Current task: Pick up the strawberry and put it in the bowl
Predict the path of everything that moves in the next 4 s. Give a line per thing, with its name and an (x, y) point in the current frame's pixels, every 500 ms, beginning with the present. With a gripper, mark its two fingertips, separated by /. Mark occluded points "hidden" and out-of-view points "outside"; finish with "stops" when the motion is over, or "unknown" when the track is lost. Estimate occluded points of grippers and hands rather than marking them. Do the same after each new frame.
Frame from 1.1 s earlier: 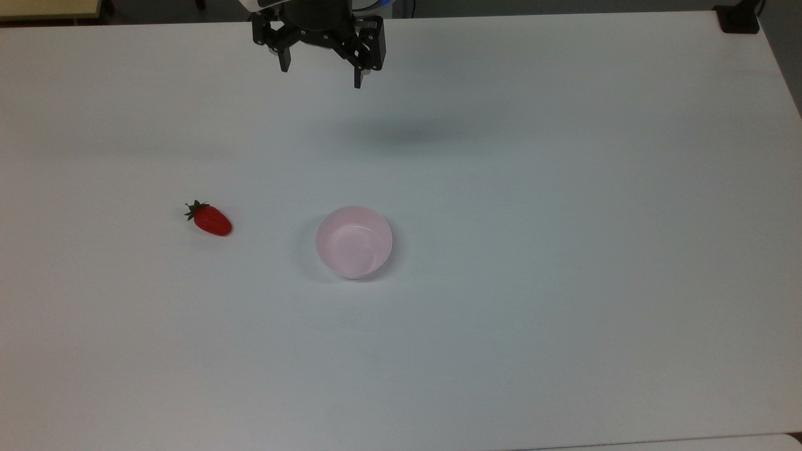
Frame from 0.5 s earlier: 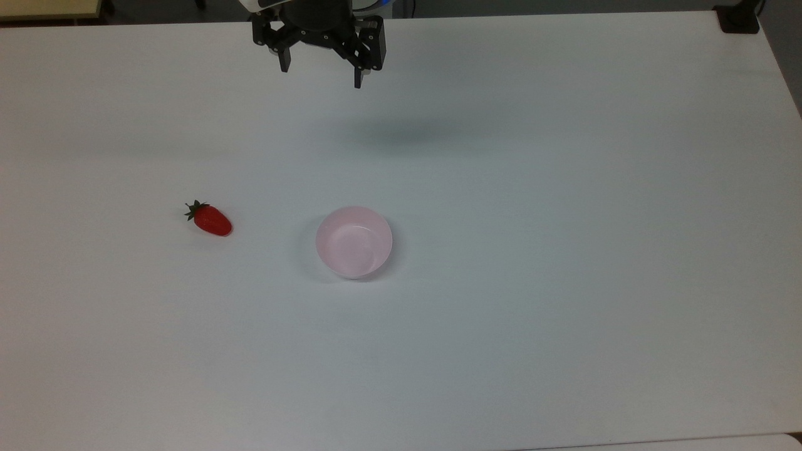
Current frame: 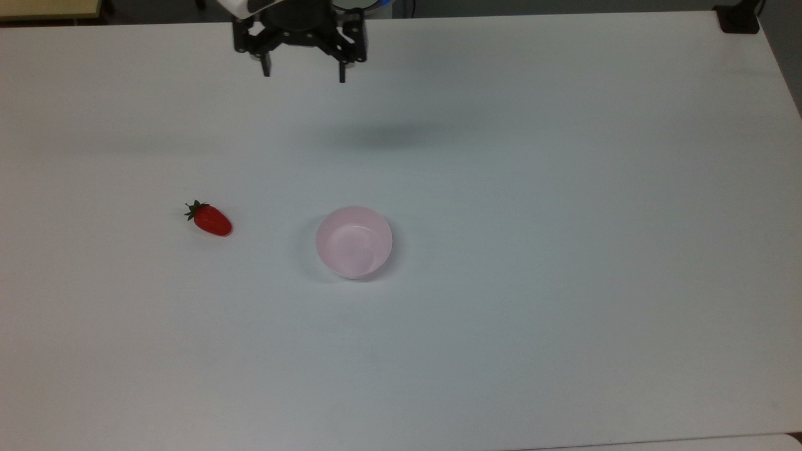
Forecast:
red strawberry: (211, 219) (211, 219) (210, 219) (207, 220) (210, 222) (228, 218) (268, 219) (319, 225) (342, 242)
gripper: (269, 71)/(336, 77) (204, 121)/(270, 111) (167, 207)/(224, 190) (177, 231)/(218, 214) (194, 232)/(221, 220) (198, 226)/(224, 217) (274, 227)/(302, 223) (318, 230)/(346, 228) (325, 238)/(356, 236)

